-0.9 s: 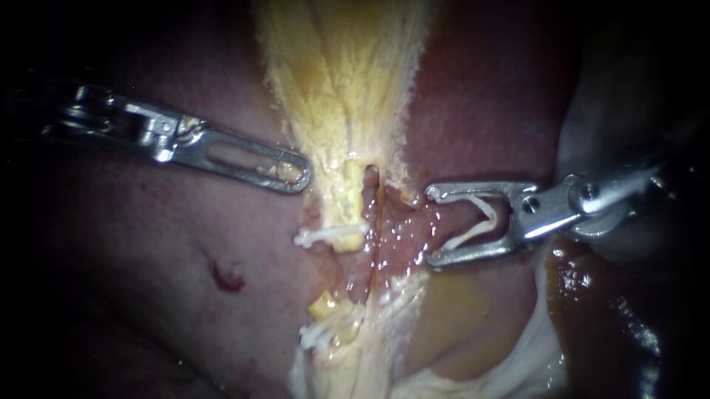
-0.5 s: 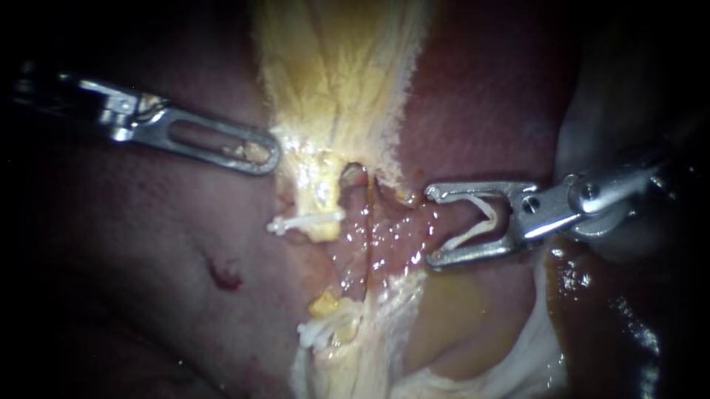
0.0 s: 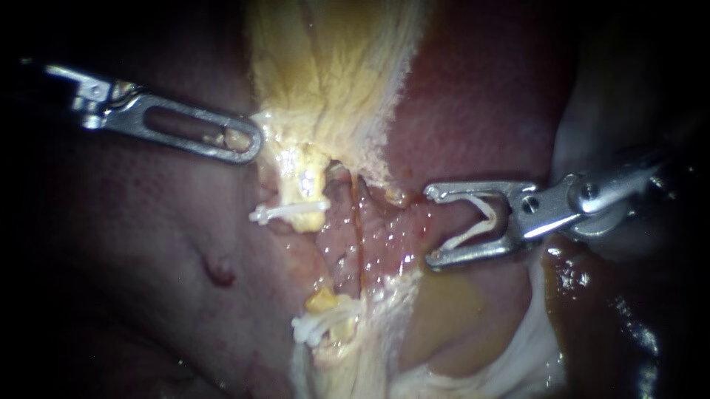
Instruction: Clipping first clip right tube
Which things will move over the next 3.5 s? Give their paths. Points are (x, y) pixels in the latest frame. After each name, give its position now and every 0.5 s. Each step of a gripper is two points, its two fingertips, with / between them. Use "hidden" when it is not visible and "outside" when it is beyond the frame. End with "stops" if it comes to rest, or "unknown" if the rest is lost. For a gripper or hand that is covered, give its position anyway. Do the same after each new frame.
white surgical clip: (468, 226) (436, 254) (401, 262) (375, 268) (368, 278) (370, 291) (371, 299) (370, 298)
right gripper: (427, 192)/(428, 263) (396, 222)/(396, 290) (364, 235)/(363, 298) (339, 244)/(341, 304) (329, 256)/(335, 315) (327, 270)/(336, 329) (327, 283)/(335, 331) (329, 294)/(333, 314)

